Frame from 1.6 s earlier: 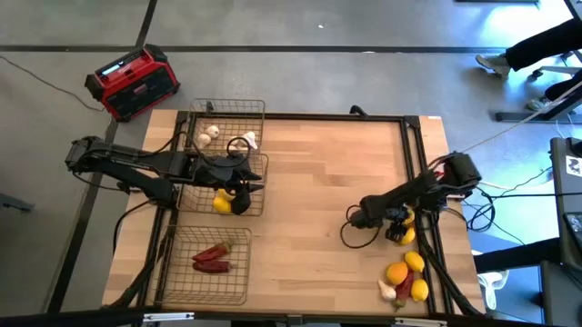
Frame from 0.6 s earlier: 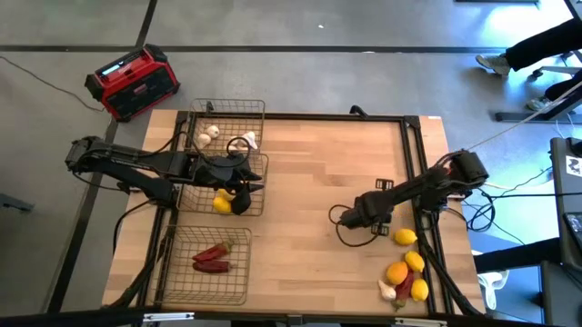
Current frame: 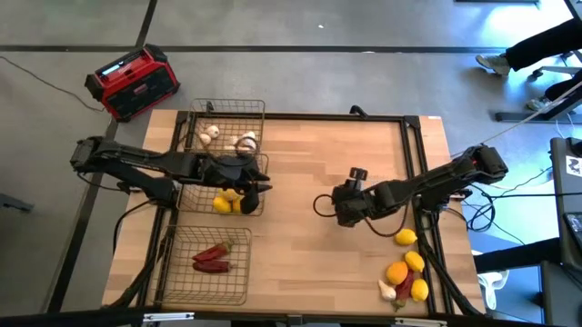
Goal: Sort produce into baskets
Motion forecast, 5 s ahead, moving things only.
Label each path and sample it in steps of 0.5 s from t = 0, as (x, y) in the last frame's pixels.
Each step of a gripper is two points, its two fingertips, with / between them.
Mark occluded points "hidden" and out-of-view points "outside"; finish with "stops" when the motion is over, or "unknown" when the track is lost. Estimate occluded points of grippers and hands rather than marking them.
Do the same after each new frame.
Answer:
yellow lemon: hidden hidden hidden (298, 201) (298, 202) (293, 198) (270, 186) (242, 173) (226, 170) hidden hidden
robot's left gripper: (270, 180)/(271, 187) (291, 184)/(293, 196) (294, 190)/(293, 206) (297, 194)/(296, 210) (298, 200)/(296, 210) (296, 199)/(294, 208) (269, 186)/(271, 195) (231, 172)/(236, 179) (216, 173)/(223, 178) (211, 175)/(217, 181) (206, 180)/(210, 188)
robot's right gripper: (338, 196)/(340, 187) (316, 198)/(319, 189) (304, 201)/(306, 191) (297, 207)/(299, 196) (296, 208)/(298, 196) (304, 209)/(306, 188) (321, 207)/(324, 188) (330, 193)/(338, 178) (335, 191)/(344, 178) stops

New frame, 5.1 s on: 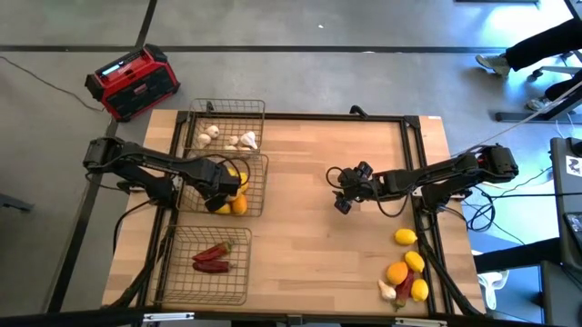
yellow lemon: (406, 236) (406, 236) (406, 236) (406, 236) (406, 236) hidden hidden hidden hidden hidden (331, 210)
robot's left gripper: (204, 181)/(208, 188) (202, 180)/(209, 190) (219, 176)/(224, 188) (261, 188)/(264, 201) (270, 194)/(272, 208) (272, 192)/(274, 206) stops
robot's right gripper: (334, 191)/(343, 178) (333, 191)/(343, 178) (333, 191)/(342, 178) (330, 212)/(334, 196) (354, 236)/(356, 219) (386, 239)/(392, 222) (400, 241)/(407, 225) (403, 245)/(410, 230) (401, 241)/(405, 233) (366, 226)/(369, 216) (330, 215)/(331, 204)

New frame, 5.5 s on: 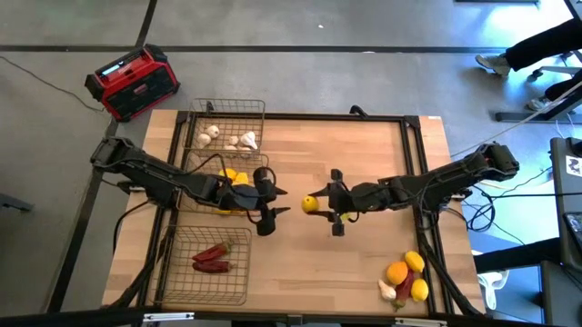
yellow lemon: (309, 204) (302, 207) (300, 207) (299, 207) stops
robot's left gripper: (287, 194)/(289, 208) (297, 197)/(299, 212) (301, 205)/(301, 220) (302, 206)/(301, 220) (301, 205)/(301, 220) (301, 204)/(301, 219) (300, 205)/(300, 219) (300, 204)/(300, 219) (299, 209)/(298, 223) (299, 203)/(299, 223) (299, 203)/(300, 224)
robot's right gripper: (309, 209)/(309, 197) (302, 210)/(301, 197) (300, 215)/(298, 201) (299, 213)/(298, 200) (297, 216)/(296, 202) stops

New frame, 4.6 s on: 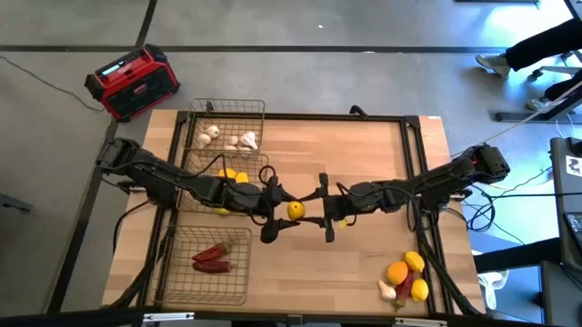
yellow lemon: (296, 211) (296, 209) (296, 208) (295, 207) (286, 203) (262, 191) (243, 180) hidden hidden hidden hidden
robot's left gripper: (299, 203)/(299, 224) (299, 203)/(300, 224) (301, 205)/(301, 219) (300, 205)/(301, 218) (294, 205)/(295, 218) (264, 189)/(268, 201) (226, 178)/(235, 187) (208, 182)/(217, 189) (204, 182)/(214, 189) (203, 181)/(216, 191) (219, 179)/(231, 191)
robot's right gripper: (296, 217)/(295, 204) (296, 217)/(294, 204) (296, 217)/(294, 203) (296, 219)/(294, 201) (313, 219)/(311, 197) (321, 217)/(322, 198) stops

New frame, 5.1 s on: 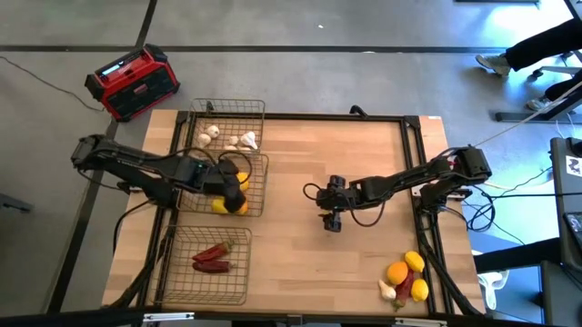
orange citrus fruit: (397, 272) (397, 272) (397, 272) (397, 272) (396, 272) (387, 264) (377, 253) (362, 234) (346, 215) (331, 205) (317, 196)
robot's left gripper: (228, 179)/(239, 191) (259, 182)/(265, 198) (261, 183)/(267, 199) (261, 183)/(267, 199) (261, 183)/(267, 199) (260, 183)/(267, 199) (260, 183)/(266, 199) (261, 183)/(267, 199) (270, 182)/(276, 197) (286, 184)/(292, 199) (297, 186)/(303, 199)
robot's right gripper: (319, 214)/(322, 197) (336, 229)/(336, 211) (372, 252)/(372, 233) (400, 271)/(400, 252) (401, 280)/(397, 260) (393, 274)/(389, 255) (377, 262)/(380, 243) (364, 240)/(367, 229) (342, 210)/(345, 198) (322, 193)/(326, 182) (312, 198)/(315, 186)

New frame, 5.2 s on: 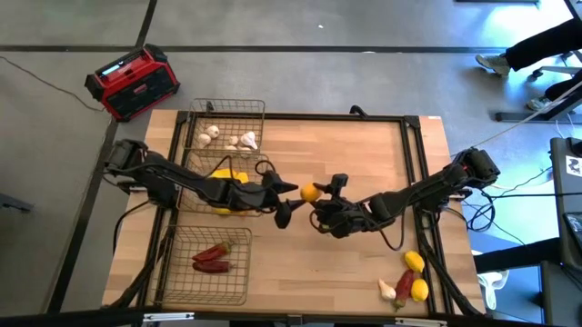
orange citrus fruit: (311, 192) (308, 192) (307, 191) (305, 189) (288, 185) (267, 180) (246, 175) hidden hidden hidden hidden
robot's left gripper: (298, 188)/(305, 201) (300, 187)/(307, 200) (301, 185)/(307, 199) (302, 187)/(306, 197) (284, 180)/(289, 191) (243, 172)/(249, 182) (242, 174)/(248, 184) (244, 177)/(250, 188) (249, 179)/(252, 191) stops
robot's right gripper: (311, 198)/(314, 186) (307, 199)/(310, 187) (306, 200)/(309, 187) (305, 203)/(310, 184) (318, 204)/(325, 184) (326, 206)/(332, 187) (328, 208)/(334, 191) stops

